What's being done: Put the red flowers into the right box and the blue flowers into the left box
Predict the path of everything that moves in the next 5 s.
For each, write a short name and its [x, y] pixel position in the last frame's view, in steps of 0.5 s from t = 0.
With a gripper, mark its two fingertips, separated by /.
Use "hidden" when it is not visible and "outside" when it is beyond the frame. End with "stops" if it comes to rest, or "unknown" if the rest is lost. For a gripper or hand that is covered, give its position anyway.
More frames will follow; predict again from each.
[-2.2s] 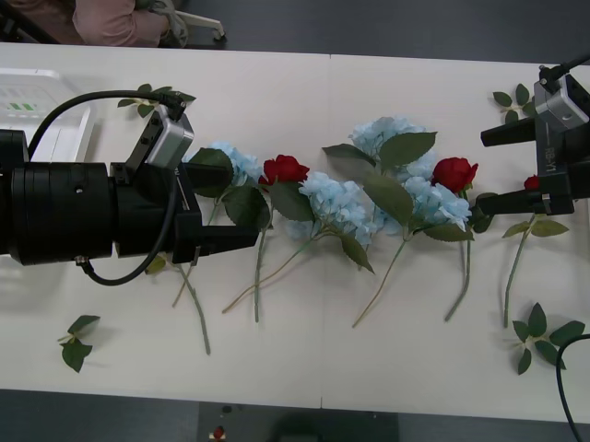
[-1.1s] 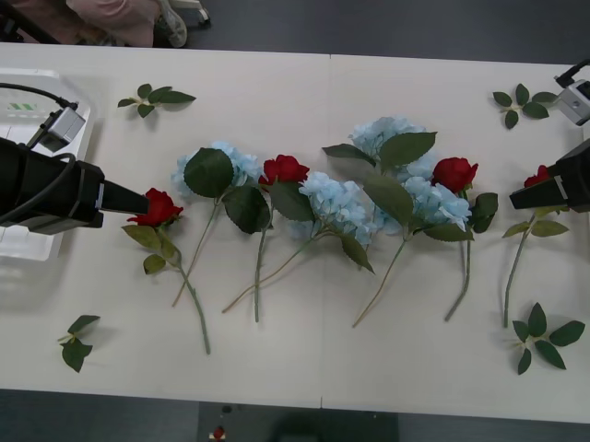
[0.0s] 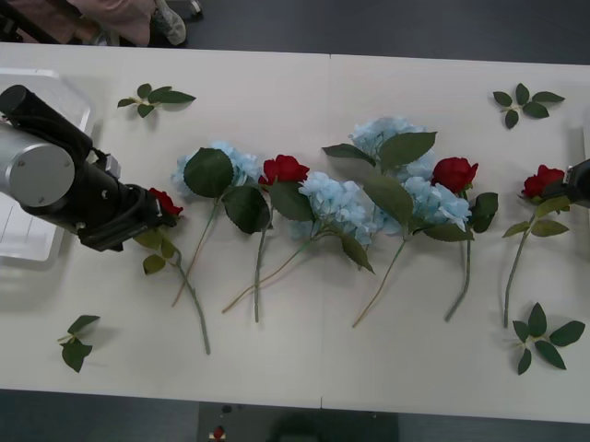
red rose: [168, 254] [168, 254] [168, 254] [169, 254] [170, 254] [170, 253] [167, 242] [199, 190] [280, 99] [373, 57] [411, 47]
green leaf sprig: [544, 339] [544, 339] [544, 339] [544, 339] [544, 339] [544, 339] [548, 340] [554, 340] stops
robot's left gripper: [172, 223]/[126, 245] [198, 229]/[153, 249] [189, 239]/[144, 259] [190, 250]/[144, 267] [198, 252]/[153, 268] [180, 257]/[170, 260] [173, 253]/[172, 254] [187, 180]/[186, 180] [282, 111]/[281, 111] [385, 59]/[384, 59] [459, 35]/[458, 35]
robot's right gripper: [550, 193]/outside [542, 200]/outside [536, 211]/[588, 224] [515, 215]/[567, 227] [515, 212]/[566, 225] [508, 221]/[558, 235] [526, 225]/[539, 230] [541, 212]/[541, 212] outside outside outside

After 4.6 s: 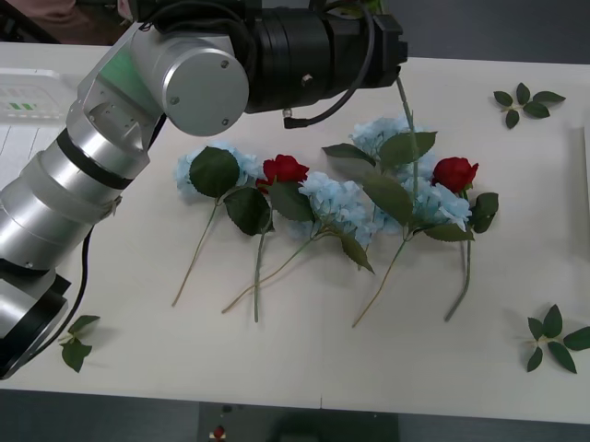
red rose: [392, 51] [416, 46] [440, 42] [445, 41] [445, 41] [445, 41] [444, 41] [443, 41] [478, 46] [538, 54] [586, 60]
robot's left gripper: [403, 48]/[402, 48] [462, 35]/[461, 35] [461, 35]/[460, 35] [461, 35]/[460, 35] [461, 35]/[460, 35] [461, 35]/[460, 35] [461, 35]/[460, 35] [462, 34]/[459, 35] [496, 27]/[431, 41] [451, 42]/[391, 56] [276, 169]/[232, 160]
robot's right gripper: outside outside outside outside outside [487, 119]/[482, 113] [434, 127]/[433, 130] [433, 129]/[433, 129] [440, 126]/[440, 126] [516, 134]/[516, 134] outside

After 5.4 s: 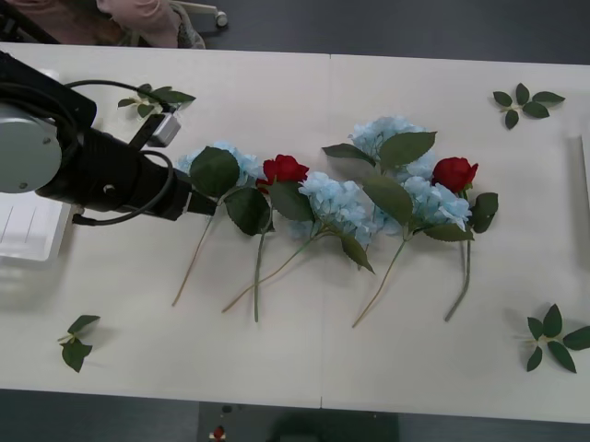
blue hydrangea: [221, 205] [221, 205] [221, 205] [221, 205] [221, 204] [216, 202] [134, 168] [53, 135] [6, 129] [11, 164] [11, 164]
robot's left gripper: [210, 209]/[168, 202] [215, 213]/[174, 204] [235, 215]/[195, 204] [236, 220]/[198, 203] [225, 216]/[204, 206] [212, 210]/[212, 210] [191, 195]/[191, 195] outside outside outside [82, 124]/[40, 105]
robot's right gripper: outside outside outside outside outside [515, 177]/[558, 186] [482, 197]/[527, 201] [464, 200]/[509, 204] [465, 207]/[509, 211] [455, 214]/[498, 217] [457, 217]/[488, 219]

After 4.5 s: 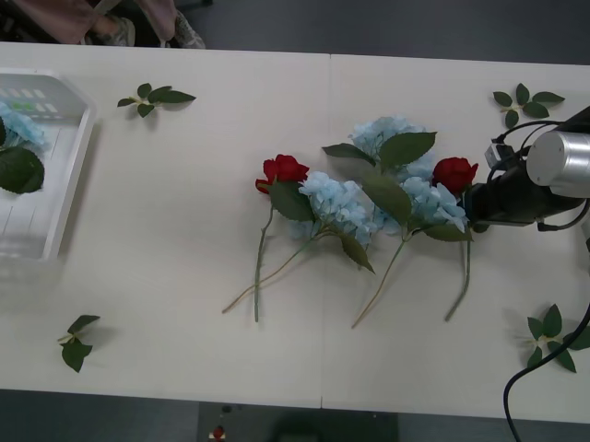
red rose: [466, 221] [471, 219] [476, 218] [510, 186] [553, 147] [586, 115] hidden hidden hidden hidden hidden
red rose: [275, 219] [275, 219] [275, 219] [275, 219] [275, 219] [275, 219] [273, 218] [264, 195] [256, 112] [305, 74] [408, 35]
blue hydrangea: [314, 228] [314, 228] [314, 228] [314, 228] [314, 228] [314, 228] [315, 228] [317, 226] [320, 217] [307, 222] [307, 222]
robot's left gripper: outside [82, 124]/[40, 105] [209, 208]/[172, 187] [285, 216]/[246, 194] [288, 235]/[251, 207] [300, 232]/[262, 207] [287, 226]/[277, 219] [259, 206]/[259, 206] [243, 102]/[243, 102] [306, 85]/[306, 85] [424, 11]/[424, 11]
robot's right gripper: [455, 214]/[498, 217] [457, 217]/[488, 219] [473, 217]/[473, 217] [479, 175]/[479, 175] [493, 121]/[493, 121] outside outside outside outside outside outside

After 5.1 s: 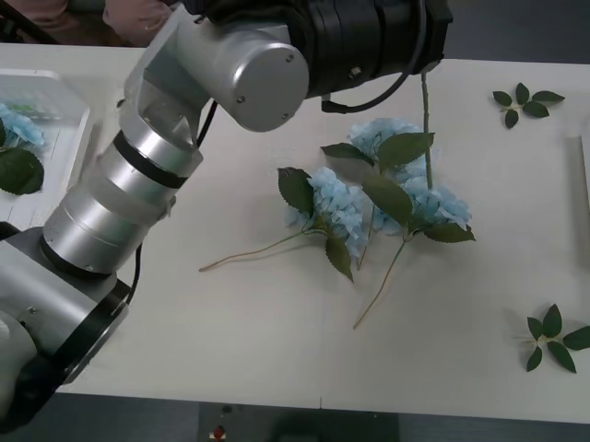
red rose: [430, 28] [452, 23] [453, 23] [453, 23] [452, 23] [452, 23] [478, 28] hidden hidden hidden hidden
robot's left gripper: [443, 18]/[443, 18] [468, 11]/[467, 11] [467, 12]/[467, 12] [467, 12]/[467, 12] [467, 12]/[467, 12] [491, 12]/[445, 12] [506, 12]/[433, 13] [369, 91]/[315, 69] [271, 214]/[242, 173] [294, 241]/[280, 196] [307, 253]/[295, 209]
robot's right gripper: outside outside/[588, 131] [506, 100]/[489, 106] [457, 91]/[451, 96] [452, 94]/[452, 94] [453, 94]/[452, 94] [478, 102]/[478, 102] outside outside outside outside

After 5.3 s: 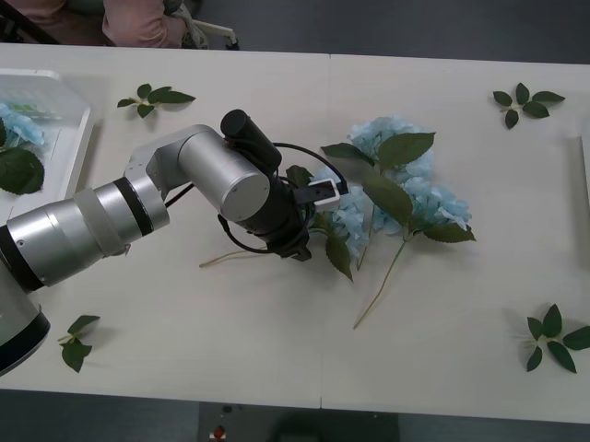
blue hydrangea: [307, 222] [309, 224] [313, 225] [183, 151] [51, 75] hidden [2, 193] [2, 193] [2, 193] hidden hidden
robot's left gripper: [308, 253]/[295, 210] [304, 258]/[297, 232] [302, 242]/[302, 242] [236, 168]/[236, 167] outside outside outside outside [182, 159]/[151, 128] [258, 204]/[235, 149] [302, 218]/[280, 158]
robot's right gripper: outside outside [587, 166]/outside [489, 197]/[526, 220] [417, 222]/[460, 242] [396, 241]/[444, 255] [391, 251]/[438, 264] [379, 265]/[425, 274] [386, 267]/[424, 275] [406, 271]/[406, 271] [411, 263]/[411, 263]

